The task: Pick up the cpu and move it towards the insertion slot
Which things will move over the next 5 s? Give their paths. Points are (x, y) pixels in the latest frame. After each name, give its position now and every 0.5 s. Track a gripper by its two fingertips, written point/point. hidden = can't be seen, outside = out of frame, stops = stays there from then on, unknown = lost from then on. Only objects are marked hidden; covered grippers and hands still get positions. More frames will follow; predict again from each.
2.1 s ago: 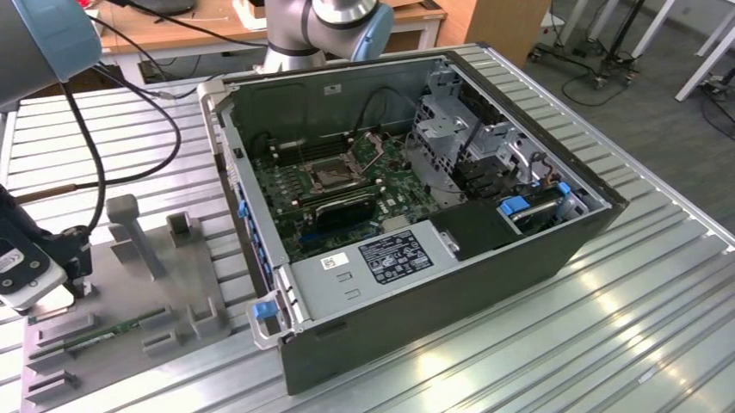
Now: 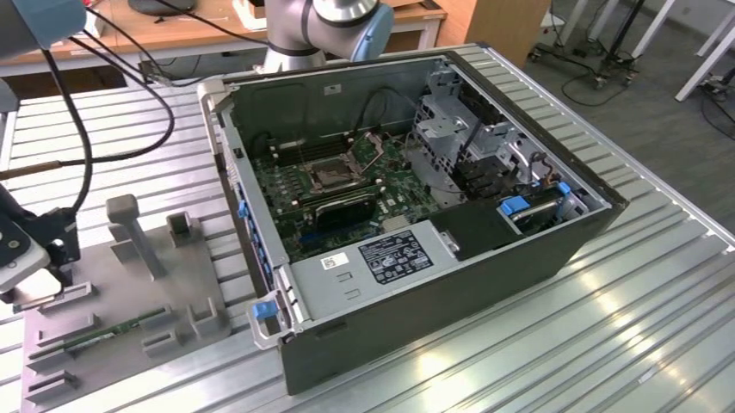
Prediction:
square silver CPU: (37, 289) (31, 285) (26, 280) (21, 274) (15, 267) (9, 261) (3, 255) (1, 250) stops
gripper: (126, 328)/(84, 343) (124, 325)/(81, 340) (122, 322)/(78, 336) (119, 318)/(74, 333) (116, 314)/(71, 329) (114, 311)/(67, 325) (110, 306)/(63, 321) (107, 301)/(58, 316) stops

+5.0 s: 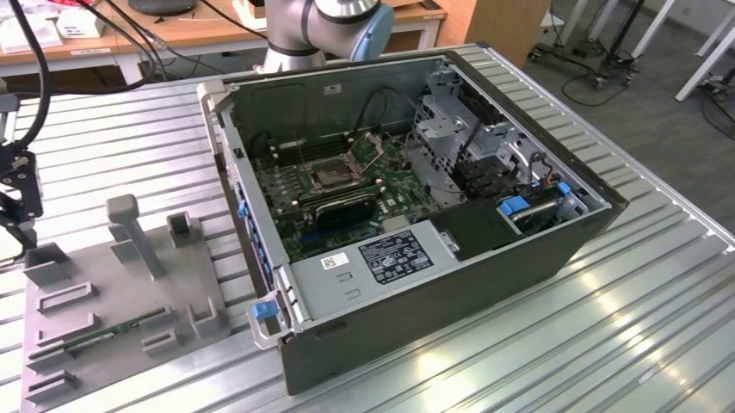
square silver CPU: (0, 247) (0, 242) (0, 235) (0, 225) hidden hidden hidden hidden hidden hidden hidden
gripper: (105, 298)/(56, 314) (103, 297)/(54, 312) (100, 292)/(50, 307) (95, 285)/(43, 301) (91, 279)/(37, 294) (87, 273)/(32, 288) (85, 270)/(29, 286) (85, 270)/(29, 285) (87, 269)/(32, 285) stops

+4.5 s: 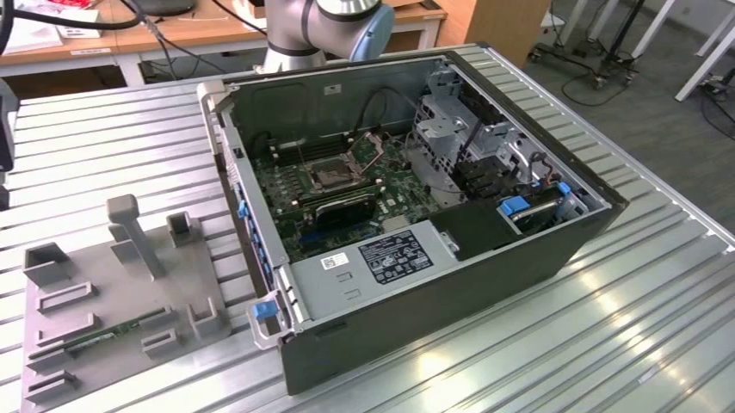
gripper: (90, 269)/(36, 284) (92, 268)/(37, 283) (93, 268)/(38, 283) (96, 267)/(42, 282) (100, 266)/(46, 281) (105, 265)/(51, 280) (109, 264)/(56, 278) (111, 263)/(58, 278) (112, 263)/(59, 278) (113, 263)/(60, 277) (117, 261)/(65, 276)

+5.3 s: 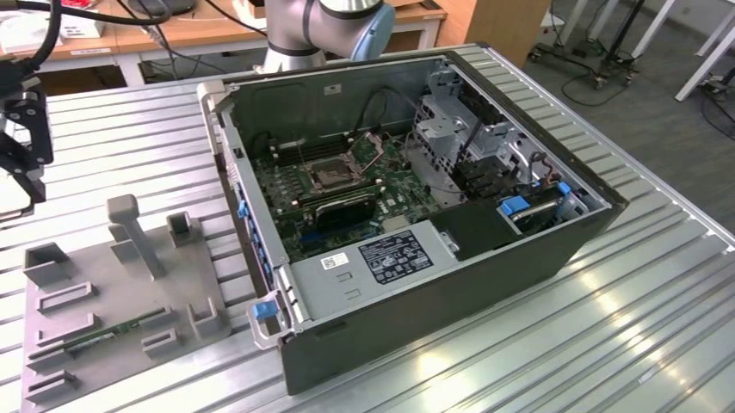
square silver CPU: (6, 200) (14, 198) (22, 196) (29, 194) (30, 194) (31, 194) (31, 194) (32, 194) (35, 193) (42, 191) (49, 190)
gripper: (121, 260)/(69, 275) (128, 258)/(77, 273) (136, 256)/(85, 271) (142, 255)/(92, 269) (144, 254)/(94, 268) (144, 254)/(94, 268) (144, 253)/(94, 267) (144, 253)/(94, 267) (148, 252)/(98, 266) (153, 251)/(104, 264) (159, 249)/(111, 263)

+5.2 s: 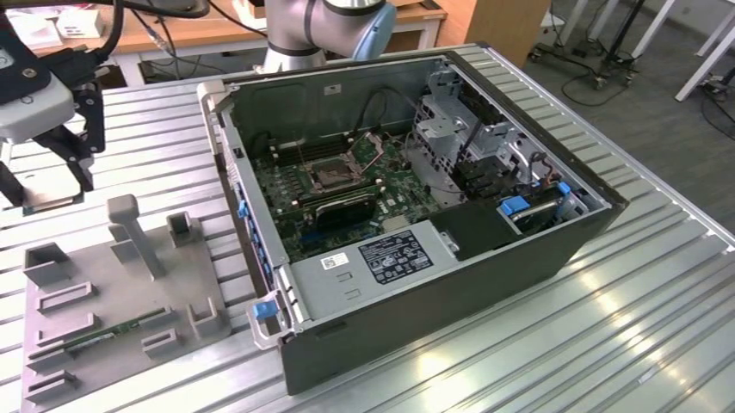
square silver CPU: (52, 189) (59, 188) (66, 186) (74, 184) (81, 183) (89, 181) (97, 180) (105, 178) (113, 177) (121, 175) (129, 174)
gripper: (161, 249)/(113, 262) (167, 247)/(120, 260) (173, 245)/(126, 259) (179, 244)/(133, 257) (186, 242)/(140, 255) (192, 241)/(146, 253) (198, 239)/(153, 252) (204, 237)/(159, 250) (210, 236)/(166, 248) (216, 234)/(173, 246) (223, 233)/(180, 244)

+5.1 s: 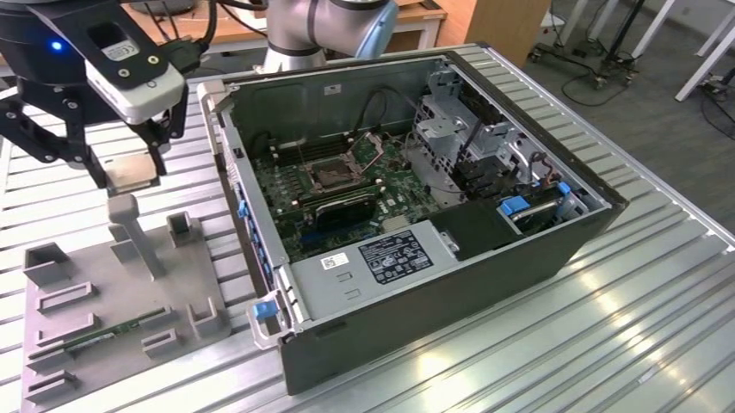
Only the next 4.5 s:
square silver CPU: (131, 173) (140, 171) (150, 169) (159, 167) (168, 165) (178, 164) (186, 161) (194, 160) (202, 158) (210, 157)
gripper: (224, 232)/(181, 244) (231, 230)/(189, 242) (239, 228)/(197, 240) (247, 226)/(206, 237) (255, 224)/(214, 235) (262, 222)/(222, 233) (269, 220)/(230, 231) (276, 219)/(237, 229) (282, 217)/(244, 227) (289, 215)/(251, 226)

